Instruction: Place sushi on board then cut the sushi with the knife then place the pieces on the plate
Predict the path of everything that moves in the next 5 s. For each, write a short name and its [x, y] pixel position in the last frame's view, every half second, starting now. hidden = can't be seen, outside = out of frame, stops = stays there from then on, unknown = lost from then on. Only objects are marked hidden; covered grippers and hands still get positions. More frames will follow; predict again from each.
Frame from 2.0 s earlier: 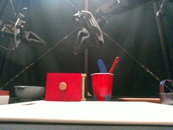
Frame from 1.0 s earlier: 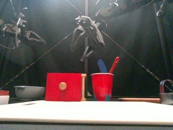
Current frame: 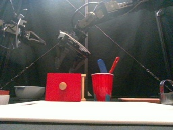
robot's left gripper: [36, 44] [36, 44] [35, 46] stops
robot's right gripper: [65, 63] [65, 66] [64, 68] [64, 69] [64, 68] [63, 68] [62, 66] [62, 66] [63, 66] [63, 66] [70, 61]

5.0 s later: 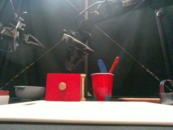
robot's left gripper: [35, 46] [35, 45] [36, 43] [36, 43] [36, 44] [35, 45] [35, 46] [34, 47] [33, 49] stops
robot's right gripper: [70, 61] [77, 53] [94, 39] [95, 41] [96, 33] [92, 43] [81, 54] [71, 61] [66, 65] [64, 68] [65, 70]

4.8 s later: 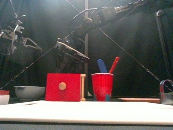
dark green toy sushi roll: hidden hidden [61, 68] [82, 60] [97, 65] [100, 81] [100, 91] [102, 97] stops
robot's left gripper: [33, 50] [33, 50] [33, 50] [33, 50] [34, 47] [34, 47] [33, 49] [33, 49] [33, 49] stops
robot's right gripper: [65, 70] [64, 69] [66, 50] [87, 32] [102, 49] [100, 62] [98, 56] [107, 47] [123, 51] [116, 56] [120, 49]

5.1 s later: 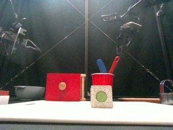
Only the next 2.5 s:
red plastic knife: [109, 77] [109, 77] [109, 77] [109, 72] [113, 56] [106, 49]
blue plastic utensil: [104, 78] [104, 78] [105, 78] [105, 78] [100, 79] [99, 80]
robot's left gripper: [32, 51] [32, 51] [32, 51] [32, 51] [32, 50] [40, 40]
robot's right gripper: [121, 52] [117, 58] [114, 62] [113, 55] [123, 38] [123, 37]

